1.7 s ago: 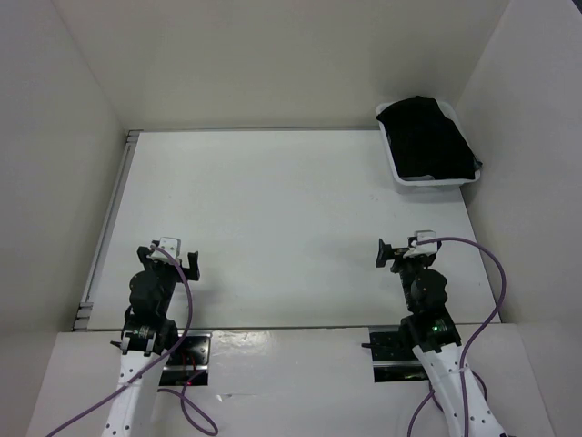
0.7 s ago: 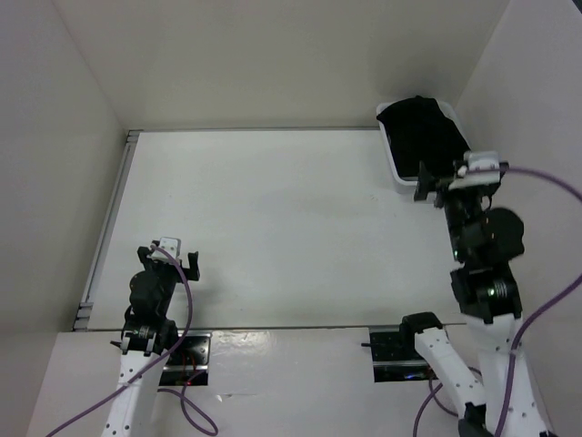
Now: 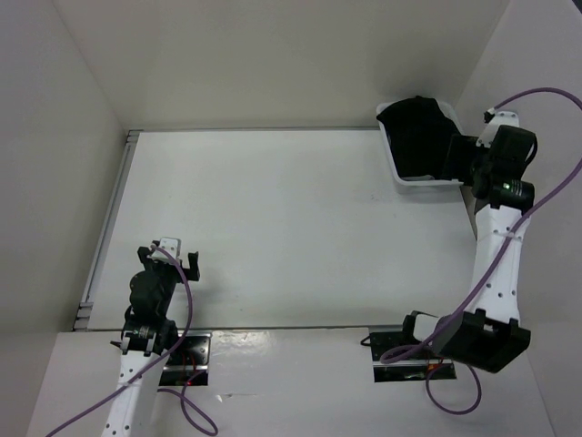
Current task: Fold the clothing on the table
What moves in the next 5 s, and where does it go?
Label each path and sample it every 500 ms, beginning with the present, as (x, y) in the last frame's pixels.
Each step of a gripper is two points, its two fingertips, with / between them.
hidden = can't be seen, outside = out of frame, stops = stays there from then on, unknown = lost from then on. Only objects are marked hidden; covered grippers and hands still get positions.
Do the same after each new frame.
black skirt: (427, 141) (427, 141) (427, 141) (427, 141) (428, 140) (421, 130) (321, 207) (286, 246) (286, 246) (286, 246) (282, 235)
robot's left gripper: (165, 247)/(196, 251) (147, 216)/(183, 222) (144, 142)/(178, 147) (138, 184)/(170, 183) (142, 200)/(173, 199) (142, 199)/(173, 199) (142, 199)/(173, 201) (136, 208)/(170, 212) (103, 223)/(141, 219) stops
robot's right gripper: (450, 165)/(487, 170) (424, 169)/(457, 170) (413, 167)/(440, 166) (412, 165)/(434, 164) (420, 166)/(420, 166) (420, 89)/(420, 89) (325, 182)/(348, 164) (291, 259)/(299, 230) (258, 245)/(270, 219) (256, 261)/(265, 237) (245, 230)/(262, 211)

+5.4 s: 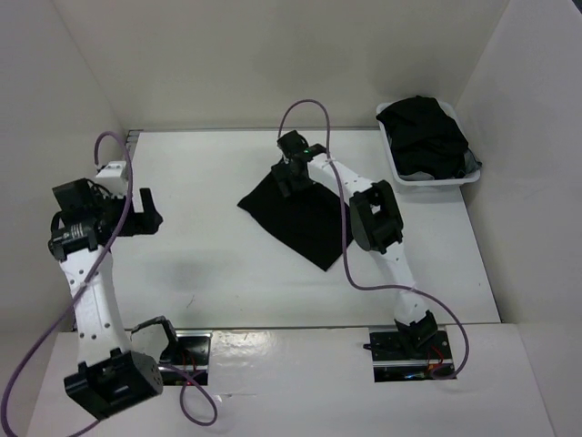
black skirt: (310, 209) (310, 209) (310, 209) (310, 209) (300, 212) (290, 215) (285, 220) (283, 221) (283, 221) (283, 222) (292, 224)
robot's left gripper: (129, 218)/(161, 217) (208, 186)/(230, 190) (232, 208)/(246, 200) (249, 211)/(258, 206) (246, 205)/(246, 205) (229, 209)/(229, 209) (226, 224)/(226, 224) (224, 221)/(224, 221) (224, 221)/(224, 221) (224, 223)/(224, 223) (229, 217)/(229, 217)
robot's right gripper: (288, 195)/(311, 184) (307, 168)/(335, 152) (348, 179)/(377, 166) (348, 180)/(377, 167) (344, 182)/(372, 169) (304, 192)/(324, 174) (279, 151)/(294, 136) (265, 174)/(277, 160) (259, 186)/(268, 174) (269, 176)/(269, 176) (296, 174)/(296, 174)

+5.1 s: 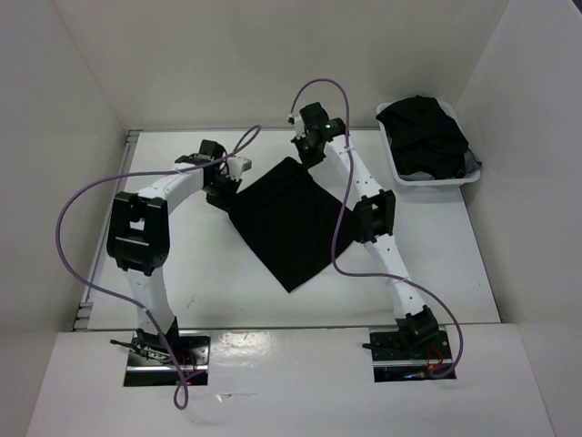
black skirt: (294, 224) (293, 220) (293, 216) (293, 214) (293, 214) (293, 214) (293, 214) (293, 217) (277, 253) (264, 268) (260, 268)
robot's left gripper: (232, 212)/(232, 212) (240, 209)/(240, 209) (233, 207)/(233, 207) (202, 194)/(226, 200) (219, 202)/(243, 208) (228, 205)/(251, 212) (187, 191)/(214, 194) (148, 210)/(177, 209) (138, 212)/(168, 209) stops
robot's right gripper: (305, 168)/(305, 168) (315, 178)/(315, 178) (301, 160)/(301, 160) (296, 158)/(320, 150) (316, 220)/(340, 208) (312, 218)/(336, 204) (292, 232)/(313, 215) (291, 242)/(310, 222) (260, 283)/(271, 256) (216, 264)/(231, 241) (263, 233)/(282, 215)

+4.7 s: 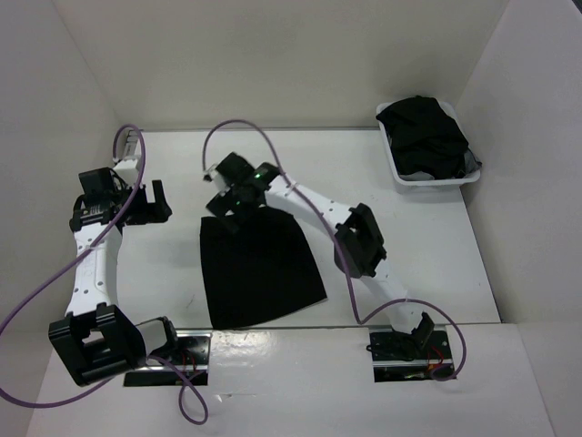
black skirt: (260, 268) (260, 268) (267, 255) (274, 243) (280, 232) stops
robot's left gripper: (141, 212)/(170, 211) (141, 213)/(170, 211) (141, 213)/(170, 211) (142, 215)/(171, 213) (183, 208)/(207, 212) (216, 205)/(235, 208) (218, 199)/(238, 203) (229, 189)/(245, 191) (231, 184)/(244, 184) (235, 187)/(244, 188) (240, 187)/(246, 187)
robot's right gripper: (230, 231)/(249, 210) (258, 240)/(276, 222) (249, 241)/(268, 223) (276, 208)/(298, 197) (260, 203)/(283, 188) (325, 199)/(346, 190) (331, 203)/(347, 197) (324, 195)/(338, 191) (319, 192)/(332, 189) (321, 189)/(334, 187) (316, 183)/(328, 181)

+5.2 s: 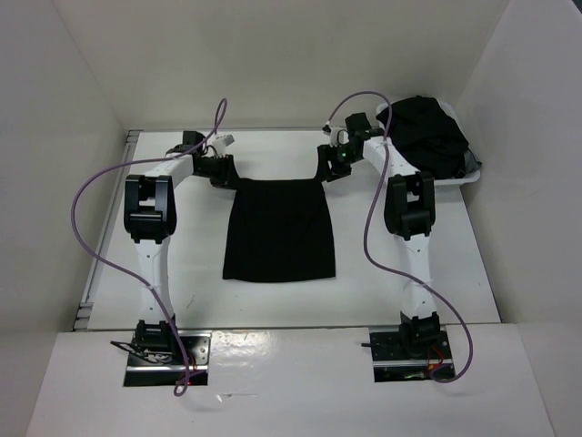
black skirt: (280, 232) (280, 233) (282, 235) (283, 236) (284, 237) (284, 237) (284, 238) (283, 239) (282, 244) stops
robot's left gripper: (241, 189)/(245, 188) (243, 192)/(245, 192) (244, 194)/(246, 194) (243, 195)/(244, 195) (242, 196)/(243, 196) (240, 197)/(241, 197) (240, 198)/(240, 198) (238, 198)/(238, 198) (239, 203)/(239, 203) (240, 201)/(248, 201) (239, 192)/(247, 192)
robot's right gripper: (315, 182)/(326, 181) (312, 179)/(323, 178) (315, 182)/(324, 181) (315, 183)/(323, 182) (309, 185)/(315, 183) (308, 188)/(315, 187) (312, 193)/(314, 192) (315, 193)/(315, 193) (319, 200)/(319, 200) (316, 199)/(329, 196) (317, 199)/(330, 196)

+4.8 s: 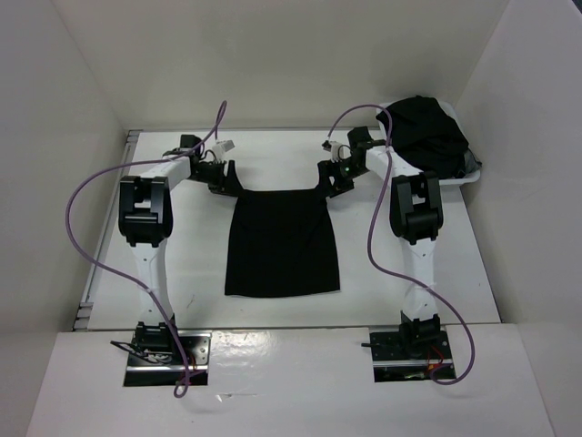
black skirt: (282, 245) (282, 245) (282, 245) (282, 245) (282, 245) (282, 245) (282, 245) (282, 245) (282, 245) (283, 240) (282, 225)
robot's left gripper: (238, 195)/(247, 195) (239, 191)/(246, 191) (242, 192)/(242, 192) (242, 192)/(242, 192) (243, 193)/(243, 193) (243, 193)/(243, 193) (243, 193)/(243, 193) (243, 193)/(243, 193) (243, 193)/(243, 193) (242, 188)/(242, 188) (244, 167)/(244, 167)
robot's right gripper: (317, 199)/(329, 196) (317, 199)/(330, 196) (317, 199)/(330, 196) (315, 193)/(327, 191) (321, 191)/(330, 190) (321, 190)/(328, 189) (320, 190)/(327, 189) (317, 191)/(322, 191) (319, 191)/(319, 191) (321, 189)/(321, 189) (327, 175)/(327, 175)

